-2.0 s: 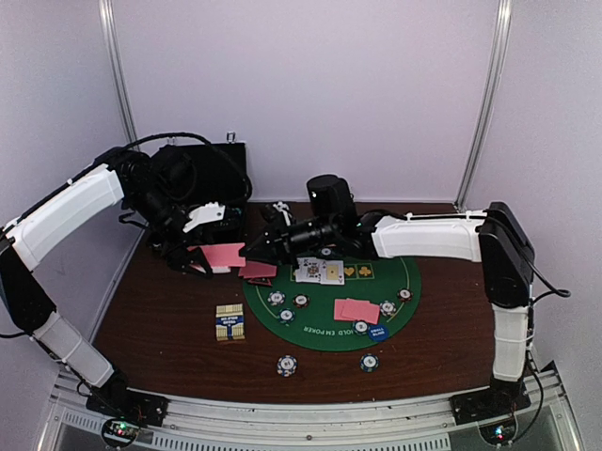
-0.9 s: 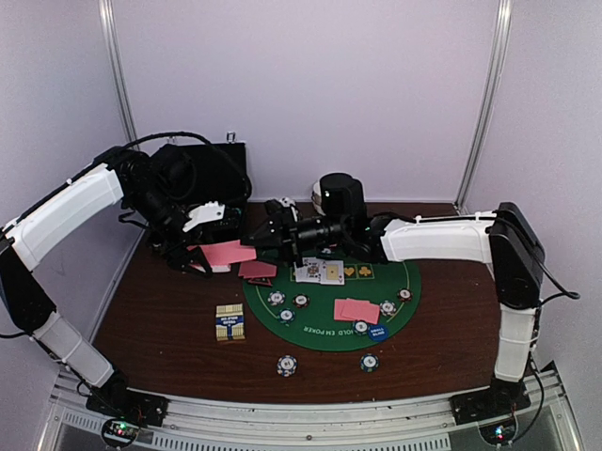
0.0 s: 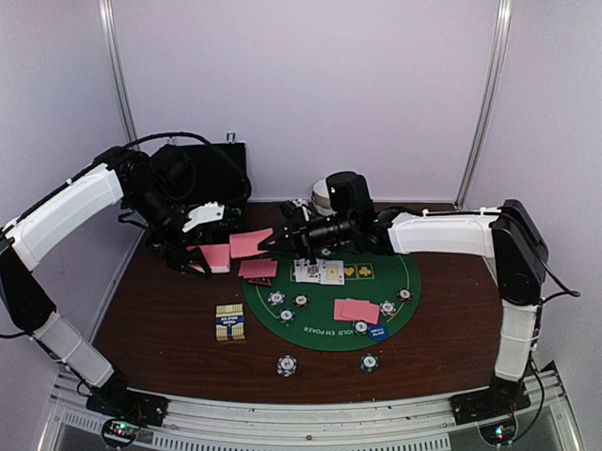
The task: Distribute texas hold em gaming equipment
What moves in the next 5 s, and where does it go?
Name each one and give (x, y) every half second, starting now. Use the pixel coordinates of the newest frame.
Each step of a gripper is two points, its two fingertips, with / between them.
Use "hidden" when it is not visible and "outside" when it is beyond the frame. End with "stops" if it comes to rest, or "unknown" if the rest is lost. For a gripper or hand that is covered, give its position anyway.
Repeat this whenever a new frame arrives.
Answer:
red-backed playing card: (251, 243) (308, 223) (358, 228) hidden hidden hidden (350, 252) (350, 255) (351, 260) stops
robot's right gripper: (259, 249)/(259, 249) (313, 230)/(313, 230) (372, 235)/(372, 235) (353, 252)/(353, 252) (349, 260)/(349, 260) (366, 219)/(366, 219) (353, 255)/(353, 255) (355, 258)/(355, 258) (358, 260)/(371, 268) (333, 234)/(357, 244) (249, 243)/(269, 264)

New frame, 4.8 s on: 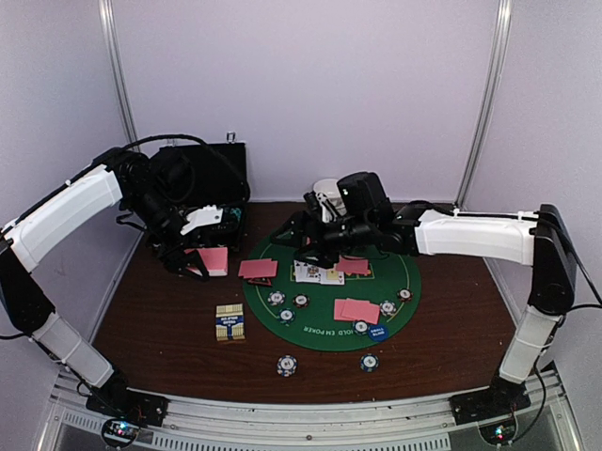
deck of red-backed cards: (207, 262) (207, 262) (207, 262) (207, 262) (207, 262) (207, 262) (206, 263) (204, 265) (201, 265) (195, 266) (192, 268)
red-backed playing card: (207, 259) (207, 259) (207, 259) (207, 259) (217, 259) (230, 258) (274, 254) (332, 247) (352, 263) (351, 273) (351, 275)
robot's left gripper: (211, 257)/(207, 279) (211, 257)/(207, 279) (211, 257)/(208, 279) (211, 256)/(208, 279) (211, 256)/(208, 279) (211, 256)/(208, 279) (211, 257)/(208, 279) (209, 260)/(206, 282) (205, 259)/(202, 281) (196, 261)/(195, 282) (195, 264)/(194, 285)
robot's right gripper: (271, 239)/(293, 256) (230, 251)/(249, 274) (213, 251)/(229, 273) (202, 254)/(214, 275) (216, 257)/(226, 273) (229, 257)/(231, 261) (253, 252)/(253, 252) (333, 234)/(333, 234) (352, 267)/(352, 267) (352, 272)/(352, 272) (352, 266)/(357, 270)

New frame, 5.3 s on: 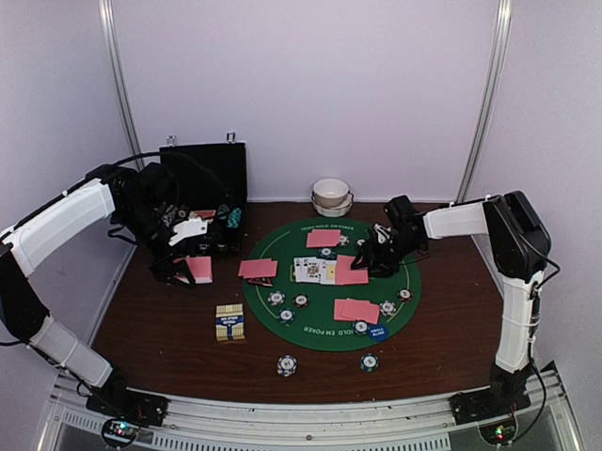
deck of red-backed cards: (193, 270) (194, 271) (190, 285) (185, 312) (189, 320) (193, 325) (196, 330) stops
robot's left gripper: (195, 265)/(194, 286) (196, 266)/(195, 287) (193, 280)/(192, 300) (186, 308)/(185, 328) (194, 315)/(193, 335) (198, 313)/(197, 339) (196, 297)/(196, 327) (171, 240)/(189, 259) (167, 253)/(188, 262) (160, 268)/(185, 276) (158, 259)/(183, 268)
robot's right gripper: (352, 268)/(365, 274) (351, 262)/(378, 267) (362, 246)/(394, 246) (370, 249)/(402, 252) (375, 243)/(407, 249) (380, 243)/(412, 250) (388, 234)/(420, 241) (449, 229)/(485, 230) (460, 243)/(494, 246) (454, 243)/(486, 245) (454, 245)/(486, 247)

